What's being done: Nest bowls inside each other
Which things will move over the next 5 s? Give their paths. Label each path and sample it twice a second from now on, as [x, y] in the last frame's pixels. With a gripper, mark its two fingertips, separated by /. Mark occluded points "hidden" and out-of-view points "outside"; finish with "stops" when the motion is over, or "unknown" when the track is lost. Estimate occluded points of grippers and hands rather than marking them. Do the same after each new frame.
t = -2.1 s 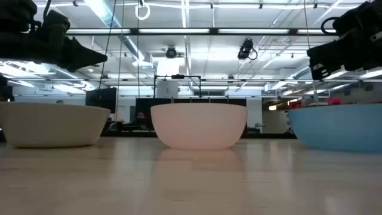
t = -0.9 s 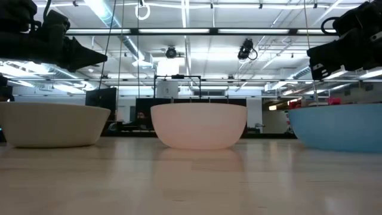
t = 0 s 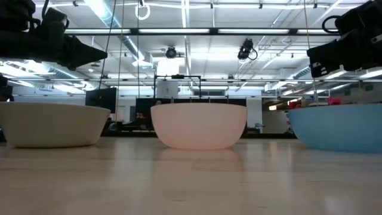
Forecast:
robot's right gripper: [308, 54]/[307, 55] [308, 54]/[307, 54] [307, 47]/[306, 48] [305, 40]/[304, 41] [297, 6]/[297, 7] [303, 47]/[303, 48] [331, 83]/[331, 84] [347, 93]/[350, 94] [352, 105]/[359, 106] [351, 107]/[358, 108] [355, 114]/[362, 113]

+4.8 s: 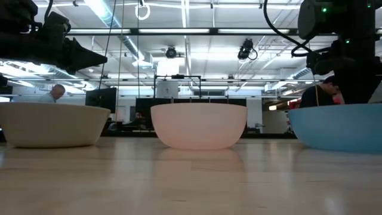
blue bowl: [349, 128] [349, 128] [347, 128] [345, 128] [338, 127] [304, 87] [252, 44] [231, 55] [219, 80] [206, 105] [204, 112]
robot's right gripper: [353, 112]/[360, 111] [354, 117]/[360, 116] [363, 133]/[367, 132] [364, 132]/[365, 132] [352, 124]/[352, 124] [318, 91]/[318, 91] [267, 53]/[267, 53] [231, 59]/[231, 59] [219, 85]/[219, 85] [220, 112]/[220, 112] [227, 113]/[228, 113]

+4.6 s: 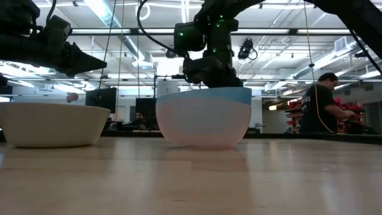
blue bowl: [204, 110] [205, 113] [206, 115] [207, 116] [208, 116] [208, 116] [212, 106] [209, 109] stops
pink bowl: [204, 123] [204, 124] [205, 126] [206, 126] [207, 126] [208, 126] [211, 124] [209, 126] stops
robot's right gripper: [223, 114]/[223, 114] [227, 113]/[228, 114] [224, 113]/[227, 114] [224, 102]/[227, 103] [226, 68]/[227, 69] [240, 92]/[240, 92] [239, 103]/[239, 103] [192, 68]/[192, 68] [167, 79]/[167, 79] [164, 89]/[164, 89] [167, 90]/[167, 90]

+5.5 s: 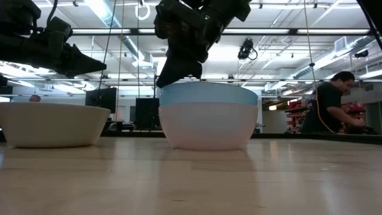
beige bowl: [52, 125] [52, 125] [52, 125] [52, 125] [52, 125] [52, 125] [52, 125] [52, 125] [52, 125] [69, 125] [84, 123]
robot's left gripper: [106, 67]/[106, 67] [106, 67]/[106, 67] [106, 67]/[106, 67] [106, 70]/[106, 69] [96, 92]/[96, 92] [96, 88]/[97, 87] [66, 97]/[68, 96] [59, 111]/[62, 111] [64, 121]/[67, 121] [69, 123]/[70, 123] [83, 112]/[83, 112]
robot's right gripper: [160, 87]/[160, 87] [160, 96]/[160, 96] [165, 78]/[165, 78] [196, 107]/[196, 107] [197, 88]/[197, 88] [219, 72]/[219, 72] [229, 75]/[230, 76] stops

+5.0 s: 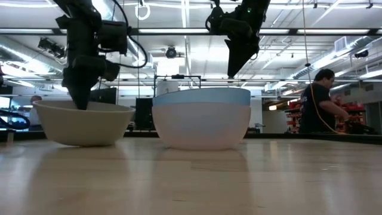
blue bowl: [202, 112] [202, 112] [202, 112] [202, 112] [202, 112] [202, 112] [195, 112] [192, 114] [193, 115] [195, 113] [196, 112]
pink bowl: [202, 126] [202, 126] [202, 126] [202, 126] [202, 126] [202, 126] [195, 126] [192, 126] [193, 126] [195, 126] [196, 125]
beige bowl: [84, 123] [112, 79] [133, 56] [147, 48] [158, 48] [179, 43] [191, 56] [192, 71] [193, 98] [195, 108] [196, 108]
robot's left gripper: [83, 112]/[83, 112] [104, 78]/[104, 78] [121, 61]/[121, 61] [133, 60]/[133, 60] [145, 63]/[145, 63] [166, 53]/[166, 53] [180, 69]/[180, 69] [179, 84]/[179, 84] [178, 100]/[179, 99] [176, 99]/[180, 93] [186, 70]/[189, 64]
robot's right gripper: [230, 76]/[231, 76] [235, 78]/[236, 78] [242, 81]/[243, 80] [249, 64]/[251, 64] [280, 91]/[281, 92] [273, 117]/[273, 117] [248, 118]/[248, 118] [244, 118]/[244, 118] [247, 121]/[247, 121] [247, 121]/[247, 121] [249, 115]/[250, 115]

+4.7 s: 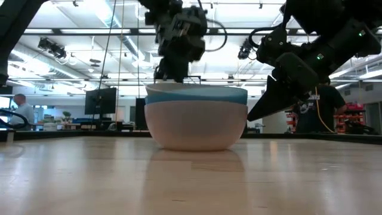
robot's left gripper: [182, 85]/[185, 78] [180, 72]/[183, 68] [168, 84]/[170, 82] [168, 84]/[170, 82] [168, 84]/[171, 82] [153, 79]/[154, 76] [156, 90]/[156, 88] [158, 91]/[158, 90] [160, 80]/[161, 79] [157, 38]/[157, 36] [147, 11]/[146, 8]
robot's right gripper: [249, 121]/[249, 121] [251, 115]/[251, 115] [250, 88]/[250, 88] [242, 83]/[242, 83] [241, 93]/[241, 93] [241, 89]/[241, 89] [241, 89]/[241, 89] [241, 89]/[241, 89] [240, 81]/[240, 81] [253, 23]/[253, 25] [281, 13]/[280, 14]

